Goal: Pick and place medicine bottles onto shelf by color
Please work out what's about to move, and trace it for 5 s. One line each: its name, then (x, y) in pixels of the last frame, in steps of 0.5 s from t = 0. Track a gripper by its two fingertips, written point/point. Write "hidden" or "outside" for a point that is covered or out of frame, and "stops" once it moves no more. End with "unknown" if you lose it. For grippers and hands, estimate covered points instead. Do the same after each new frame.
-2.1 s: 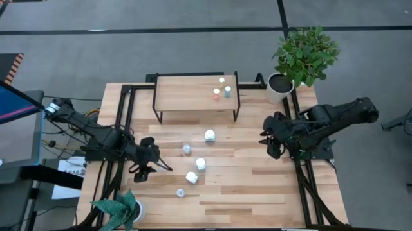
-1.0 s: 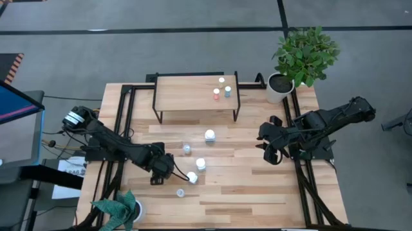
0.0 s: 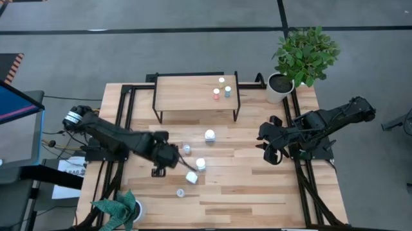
robot's left gripper: (167, 153)/(167, 158) (172, 107)/(173, 112) (164, 85)/(167, 88) (168, 84)/(171, 88) (169, 83)/(174, 89) (177, 78)/(181, 85) (180, 118)/(180, 127) (171, 141)/(168, 150) (176, 145)/(175, 153) (178, 145)/(178, 153) (186, 143)/(185, 151)

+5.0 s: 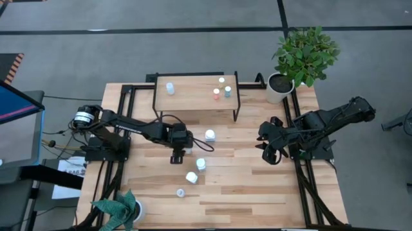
robot's left gripper: (186, 143)/(185, 151) (189, 143)/(188, 151) (190, 144)/(189, 152) (190, 145)/(189, 153) (190, 145)/(190, 149) (179, 131)/(178, 136) (168, 104)/(169, 108) (169, 98)/(170, 102) (168, 94)/(170, 98) (167, 92)/(169, 97) (167, 90)/(169, 97)

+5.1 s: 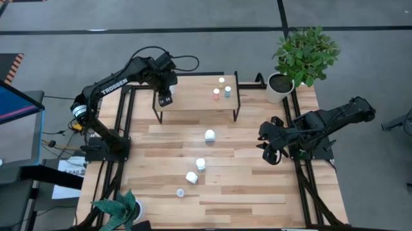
robot's left gripper: (167, 90)/(169, 97) (166, 85)/(168, 92) (167, 109)/(168, 116) (167, 139)/(167, 147) (172, 164)/(172, 172) (172, 181)/(171, 189) (175, 188)/(174, 196) (179, 191)/(178, 199) (180, 191)/(178, 203) (185, 186)/(185, 199) (186, 187)/(185, 198)
robot's right gripper: (256, 147)/(258, 140) (256, 147)/(258, 140) (256, 147)/(258, 140) (258, 153)/(260, 146) (261, 159)/(262, 151) (263, 162)/(263, 154) stops

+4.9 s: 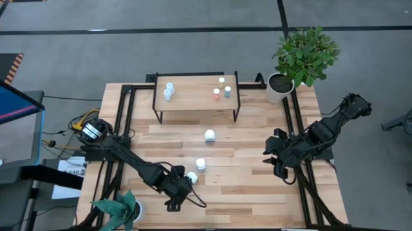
small pale blue bottle: hidden hidden hidden (178, 144) (177, 110) (170, 101) (167, 102) (164, 102) stops
robot's left gripper: (186, 186)/(185, 198) (185, 190)/(185, 195) (180, 183)/(180, 189) (180, 137)/(182, 142) (175, 105)/(177, 110) (166, 100)/(169, 104) (162, 99)/(166, 103) (161, 96)/(166, 102) (154, 94)/(159, 101) (141, 108)/(145, 115) (149, 114)/(152, 122)
robot's right gripper: (263, 162)/(264, 155) (263, 162)/(264, 155) (263, 162)/(264, 155) (263, 162)/(264, 154) (263, 162)/(264, 154) (263, 162)/(264, 155) (263, 162)/(264, 155) (263, 162)/(264, 155) (256, 162)/(257, 154) (231, 152)/(233, 145) (217, 141)/(220, 134)

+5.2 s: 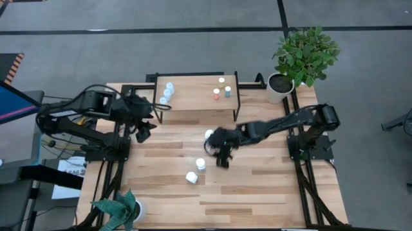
white square bottle: (201, 165) (201, 165) (201, 165) (201, 162) (200, 155) hidden (205, 150) stops
white square bottle: (192, 178) (192, 178) (192, 178) (192, 171) (191, 155) hidden (190, 152) stops
robot's right gripper: (210, 157)/(211, 150) (204, 198)/(204, 192) (186, 192)/(187, 190) (190, 178)/(190, 178) (193, 162)/(193, 162) (193, 156)/(194, 156) (221, 144)/(222, 144) (250, 138)/(250, 138) (249, 151)/(249, 150) (239, 150)/(240, 144) (227, 152)/(229, 143)

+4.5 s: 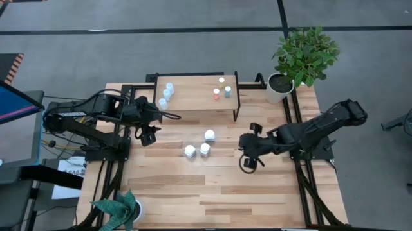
white square bottle: (210, 136) (210, 136) (210, 136) (210, 136) (210, 136) (210, 136) (209, 135) (204, 126) (199, 103) (198, 89) (201, 88)
robot's right gripper: (239, 150)/(240, 144) (227, 152)/(229, 143) (219, 145)/(221, 134) (214, 140)/(216, 128) (209, 139)/(211, 127) (208, 142)/(208, 130) (208, 141)/(208, 133) (203, 132)/(203, 125) (200, 102)/(201, 95) (199, 92)/(200, 85) (201, 89)/(202, 82)

